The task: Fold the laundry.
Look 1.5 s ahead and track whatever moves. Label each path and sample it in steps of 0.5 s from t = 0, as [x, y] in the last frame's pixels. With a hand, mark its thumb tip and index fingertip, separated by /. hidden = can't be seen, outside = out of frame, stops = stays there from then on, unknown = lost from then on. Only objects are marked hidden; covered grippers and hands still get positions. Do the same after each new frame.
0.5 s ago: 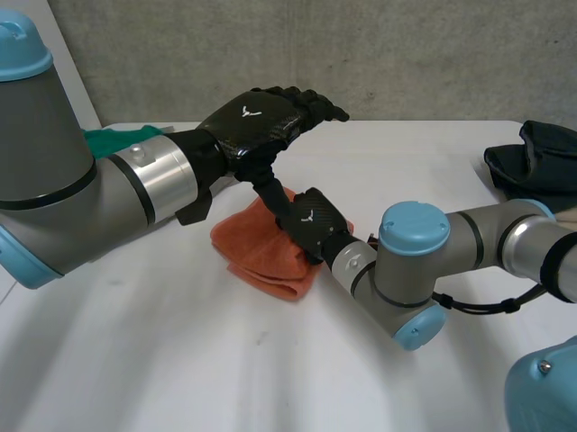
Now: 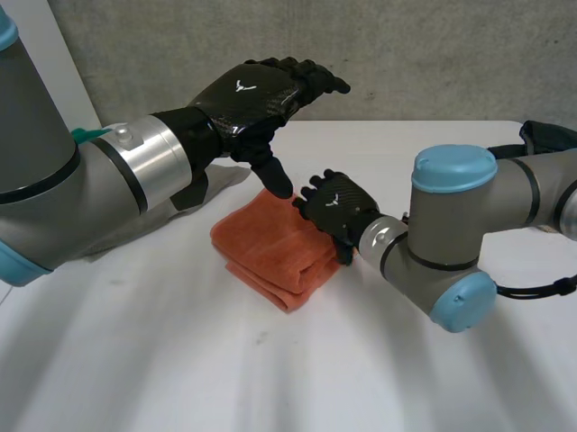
orange folded towel: [279, 246] [279, 246] [279, 243] [334, 131]
left robot hand: [286, 194]/[348, 89] [281, 194]/[341, 92] [280, 196]/[338, 94] [270, 184]/[325, 79]
right robot hand: [346, 262]/[296, 203] [333, 282]/[281, 230] [309, 260]/[270, 218] [352, 143]/[334, 96]

